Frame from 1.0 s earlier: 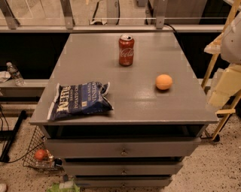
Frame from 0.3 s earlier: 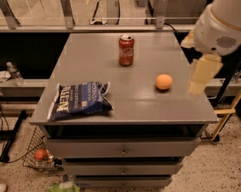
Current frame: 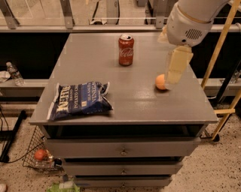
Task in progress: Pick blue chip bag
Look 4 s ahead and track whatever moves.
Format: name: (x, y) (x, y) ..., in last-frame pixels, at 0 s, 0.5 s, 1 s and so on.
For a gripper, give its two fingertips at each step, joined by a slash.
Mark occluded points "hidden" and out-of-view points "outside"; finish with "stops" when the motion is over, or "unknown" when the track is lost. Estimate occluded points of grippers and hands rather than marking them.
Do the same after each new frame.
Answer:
blue chip bag: (80, 100) (80, 100) (80, 100) (80, 100) (80, 100) (80, 100) (78, 98) (80, 89) (91, 70)
robot gripper: (169, 88)/(159, 40) (159, 88)/(147, 42) (140, 90)/(125, 46) (120, 94)/(102, 53) (108, 99)/(90, 63) (104, 101)/(89, 70) (101, 100)/(92, 80) (101, 90)/(97, 80) (109, 69)/(106, 61)

